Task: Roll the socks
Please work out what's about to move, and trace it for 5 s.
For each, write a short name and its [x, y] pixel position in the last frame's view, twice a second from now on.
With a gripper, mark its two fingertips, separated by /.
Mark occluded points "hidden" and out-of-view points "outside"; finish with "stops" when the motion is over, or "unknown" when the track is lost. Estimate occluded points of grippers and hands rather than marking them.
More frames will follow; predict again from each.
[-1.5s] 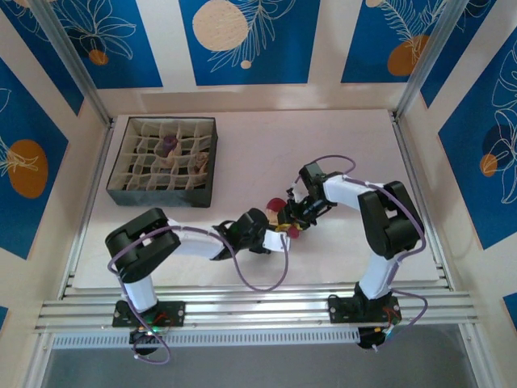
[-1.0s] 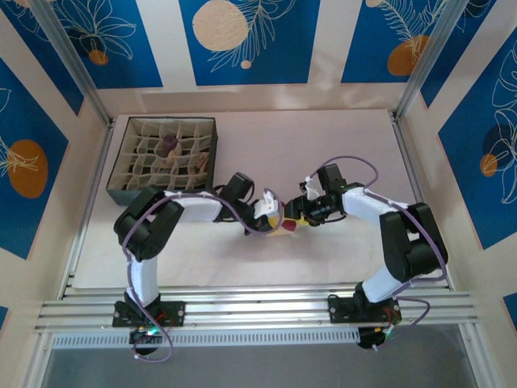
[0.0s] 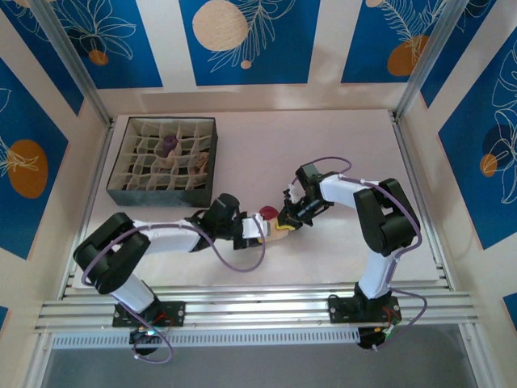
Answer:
beige and maroon socks: [272, 225] [272, 225] [272, 225] [273, 225] [276, 225] [278, 234] [277, 234] [274, 234] stops
robot's left gripper: [265, 229]/[266, 238] [271, 231]/[271, 242] [273, 230]/[273, 239] [274, 231]/[273, 244] [276, 226]/[276, 232] [276, 237]/[276, 240] [277, 236]/[277, 237] [275, 235]/[276, 237] [264, 227]/[265, 235] [262, 227]/[262, 241] [264, 235]/[264, 237]
robot's right gripper: [279, 228]/[280, 228] [279, 229]/[280, 229] [280, 229]/[281, 229] [280, 229]/[281, 229] [280, 226]/[287, 228] [284, 218]/[297, 220] [280, 225]/[292, 227] [275, 228]/[280, 229] [270, 230]/[273, 230] stops

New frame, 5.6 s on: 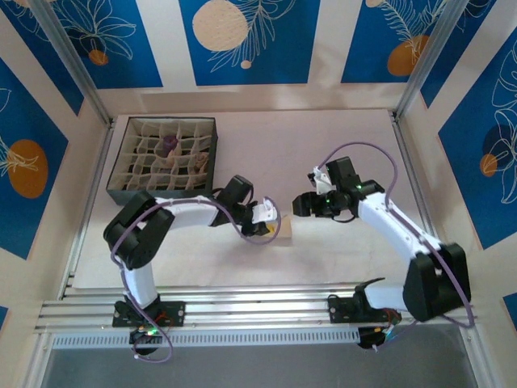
beige and maroon socks: [279, 231] [274, 233] [270, 236] [266, 236] [262, 234] [261, 218] [257, 197] [244, 195] [235, 182] [201, 149] [184, 157]
robot's left gripper: [272, 229]/[272, 230] [269, 233]/[269, 233] [268, 236]/[268, 236] [267, 237]/[267, 238] [263, 235]/[264, 235] [250, 201]/[253, 207] [233, 182]/[241, 208] [244, 193]/[242, 210] [233, 189]/[233, 189] [195, 147]/[196, 147] [178, 158]/[178, 158]
robot's right gripper: [294, 210]/[308, 210] [293, 238]/[304, 220] [285, 248]/[286, 228] [278, 247]/[278, 228] [274, 238]/[274, 235] [272, 225]/[274, 221] [261, 201]/[263, 197] [248, 211]/[249, 208] [245, 202]/[250, 191] [228, 174]/[242, 169] [204, 181]/[216, 178]

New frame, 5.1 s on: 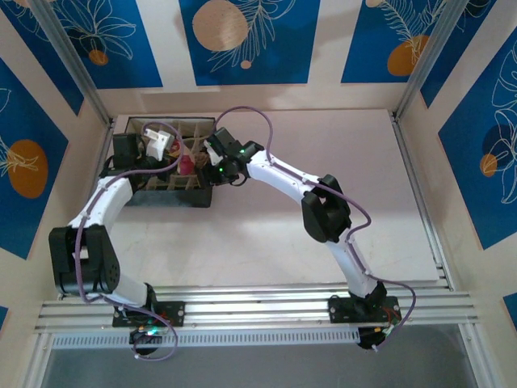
dark divided organizer box: [163, 161] [163, 161] [163, 161] [163, 161] [163, 161] [163, 161] [163, 161] [163, 161] [164, 160] [166, 156] [168, 151]
robot's left gripper: [177, 160]/[177, 160] [175, 165]/[175, 165] [171, 163]/[172, 163] [178, 166]/[178, 166] [172, 166]/[183, 171] [154, 138]/[171, 146] [134, 170]/[163, 177] [141, 196]/[170, 200] [152, 202]/[178, 204] [161, 190]/[187, 196] [165, 185]/[191, 191]
robot's right gripper: [203, 182]/[215, 179] [205, 183]/[214, 181] [205, 183]/[213, 181] [205, 183]/[213, 181] [205, 182]/[216, 180] [212, 165]/[226, 160] [282, 174]/[304, 169] [338, 203]/[369, 202] [341, 200]/[369, 203] [335, 189]/[362, 190] [330, 183]/[356, 182]

